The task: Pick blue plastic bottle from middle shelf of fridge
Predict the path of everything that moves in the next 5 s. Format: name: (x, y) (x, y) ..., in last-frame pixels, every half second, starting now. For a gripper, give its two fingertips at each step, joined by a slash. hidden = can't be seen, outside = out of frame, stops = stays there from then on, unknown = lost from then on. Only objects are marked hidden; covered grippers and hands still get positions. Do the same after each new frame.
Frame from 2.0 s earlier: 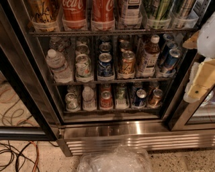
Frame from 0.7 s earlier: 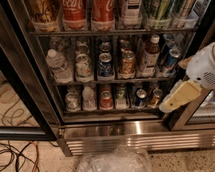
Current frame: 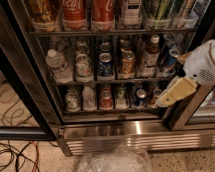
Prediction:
robot gripper: (159, 103)/(178, 59) (147, 100)/(174, 62) (135, 98)/(169, 69) (127, 93)/(163, 71) (125, 87)/(162, 70) (125, 87)/(164, 70) (126, 86)/(171, 72) (129, 85)/(176, 71) (133, 83)/(181, 70) (136, 81)/(183, 69) (136, 77)/(177, 67)

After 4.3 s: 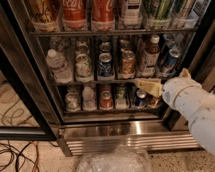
robot gripper: (135, 82)/(185, 70) (136, 78)/(179, 68) (136, 75)/(173, 66) (137, 72)/(170, 64) (137, 69)/(169, 62) (136, 66)/(169, 61) (136, 65)/(167, 60) (135, 63)/(164, 59) (136, 62)/(162, 58) (137, 61)/(159, 58) (138, 60)/(159, 57)

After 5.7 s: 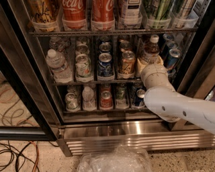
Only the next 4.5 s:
iced tea bottle with white cap: (149, 56) (149, 55) (149, 54) (149, 55) (149, 57) (149, 58) (152, 56) (151, 59) (147, 63) (145, 66)
robot gripper: (138, 60)/(159, 57) (139, 58)/(159, 56) (139, 57)/(159, 55) (139, 58)/(159, 56) (139, 59)/(160, 57) (139, 59)/(161, 57) (141, 57)/(164, 56) (139, 60)/(163, 58) (135, 67)/(159, 64) (132, 72)/(157, 67)

